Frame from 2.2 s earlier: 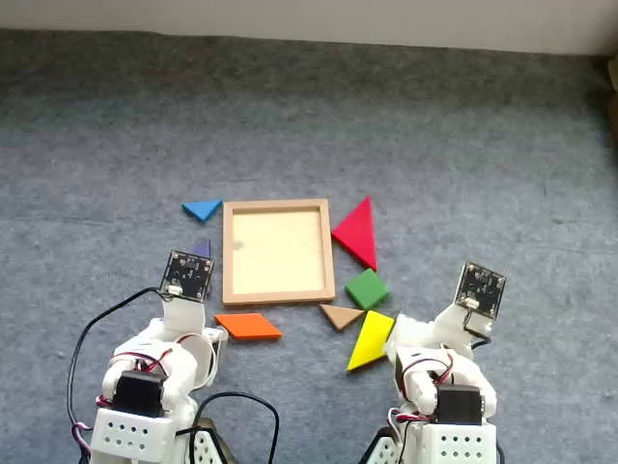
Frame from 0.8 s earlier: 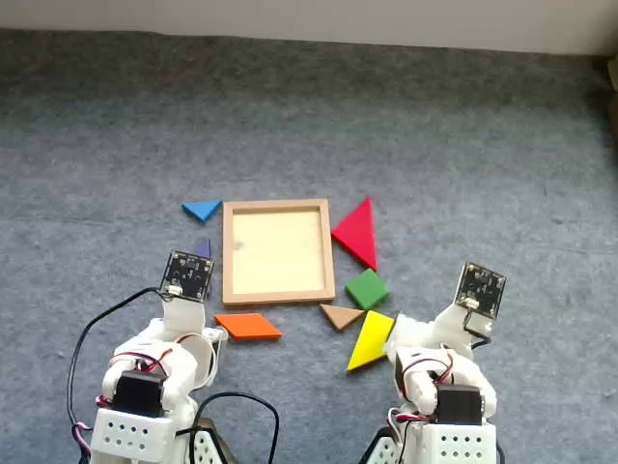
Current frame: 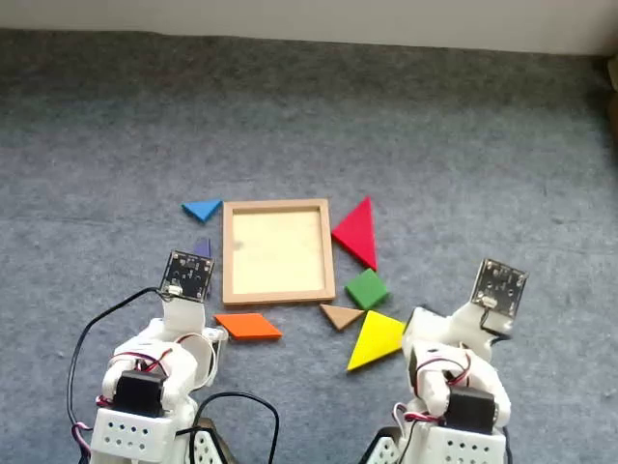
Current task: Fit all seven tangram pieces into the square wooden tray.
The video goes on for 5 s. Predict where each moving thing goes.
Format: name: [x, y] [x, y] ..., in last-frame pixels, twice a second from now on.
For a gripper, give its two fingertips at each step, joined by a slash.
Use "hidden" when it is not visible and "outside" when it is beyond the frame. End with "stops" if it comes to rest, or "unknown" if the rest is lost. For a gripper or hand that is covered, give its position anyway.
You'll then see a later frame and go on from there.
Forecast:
large red triangle: [358, 233] [358, 233] [358, 233] [358, 233] [358, 233] [376, 245] [384, 249] [388, 251] stops
right gripper: [431, 310]/[438, 313] [443, 280]/[452, 282] [417, 246]/[426, 246] [369, 222]/[378, 222] [344, 221]/[354, 221] [359, 229]/[383, 230] [363, 227]/[395, 227] [361, 229]/[400, 229] [359, 252]/[403, 253] [364, 251]/[404, 254] [361, 239]/[405, 246]

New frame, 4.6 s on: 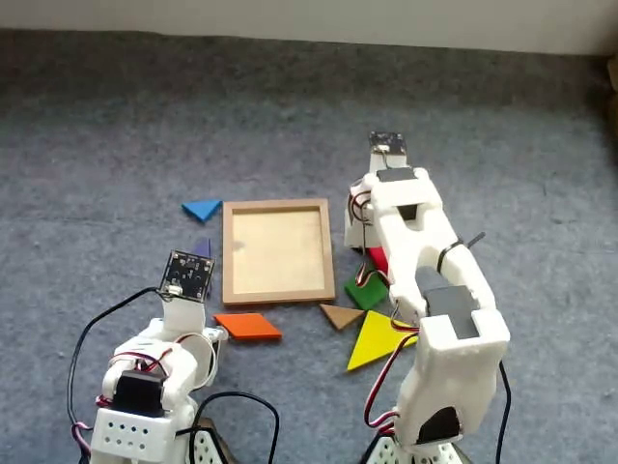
large red triangle: [389, 249] [390, 246] [390, 246] [389, 246] [390, 243] [391, 241] [393, 240] [395, 240] [397, 238] [398, 236] [390, 230]
right gripper: [364, 250]/[404, 253] [360, 236]/[406, 244] [360, 238]/[405, 245] [358, 238]/[403, 243] [354, 232]/[400, 235] [349, 226]/[397, 226] [353, 228]/[400, 228] [358, 232]/[404, 233] [363, 230]/[406, 231] [368, 226]/[408, 228] [366, 218]/[403, 218]

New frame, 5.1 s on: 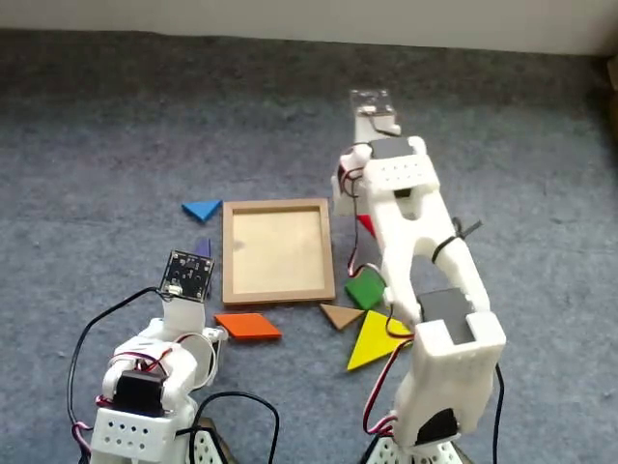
large red triangle: [385, 227] [310, 234] [303, 246] [303, 250] [304, 255] [304, 257] [298, 249] [297, 246] [300, 250] [308, 246] [308, 246]
right gripper: [363, 215]/[400, 214] [293, 243]/[325, 230] [288, 256]/[320, 242] [287, 262]/[317, 244] [293, 277]/[322, 255] [311, 272]/[335, 253] [319, 238]/[337, 227] [312, 236]/[325, 227] [295, 241]/[307, 232] [315, 242]/[326, 235] [337, 262]/[349, 256]

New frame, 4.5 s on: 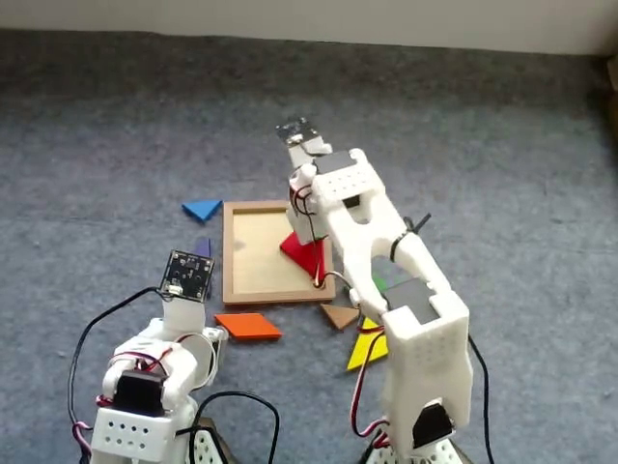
large yellow triangle: [381, 338] [381, 338] [381, 338] [381, 338] [381, 338] [381, 338] [380, 335] [388, 318] [408, 283] [416, 269] [416, 269]
green square: [367, 289] [367, 289] [367, 289] [367, 289] hidden hidden hidden [363, 283] [358, 278] stops
right gripper: [315, 242]/[326, 235] [337, 262]/[349, 256] [359, 282]/[371, 277] [367, 299]/[379, 293] [361, 312]/[373, 305] [367, 323]/[380, 318] [370, 335]/[386, 333] [379, 329]/[397, 329] [401, 295]/[420, 296] [426, 277]/[442, 276] [454, 271]/[463, 264]

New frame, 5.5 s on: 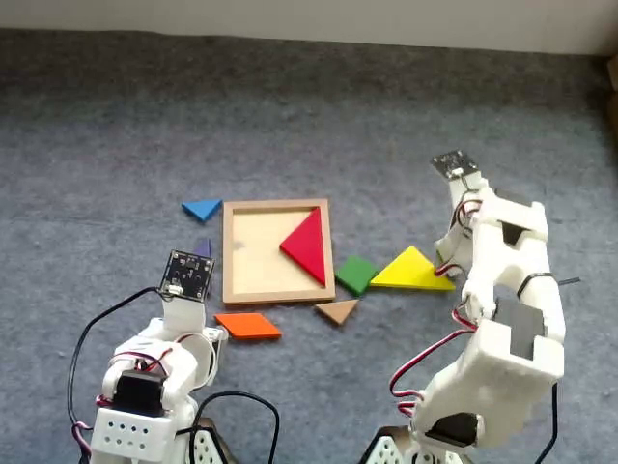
large yellow triangle: [412, 273] [411, 282] [410, 284] [410, 280] [412, 279] [412, 279] [412, 279] [411, 276] [411, 276] [398, 282] [346, 257]
right gripper: [452, 276]/[461, 270] [428, 300]/[441, 289] [402, 301]/[425, 281] [389, 290]/[417, 265] [390, 293]/[420, 265] [390, 298]/[420, 268] [389, 297]/[418, 268] [393, 290]/[418, 264] [394, 288]/[417, 264] [384, 289]/[404, 265] [335, 268]/[351, 243]

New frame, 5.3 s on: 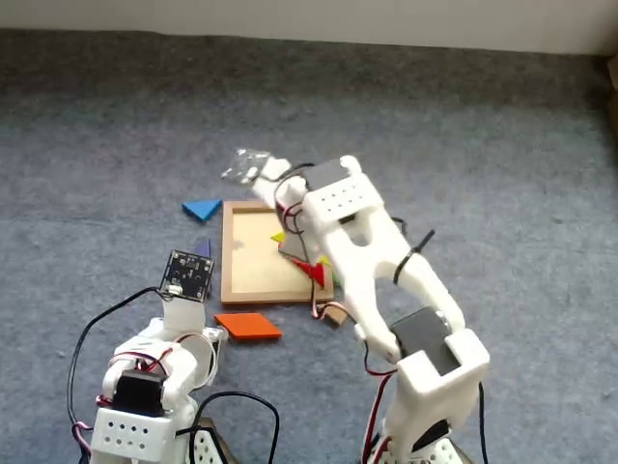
large yellow triangle: [315, 242] [270, 256] [261, 262] [262, 264] [267, 270] [272, 276] stops
right gripper: [305, 256]/[320, 229] [270, 274]/[274, 243] [280, 284]/[283, 249] [274, 270]/[286, 242] [283, 271]/[296, 251] [312, 286]/[319, 273] [305, 282]/[311, 274] [300, 284]/[308, 276] [315, 294]/[323, 287] [334, 307]/[343, 301] [338, 328]/[347, 321]

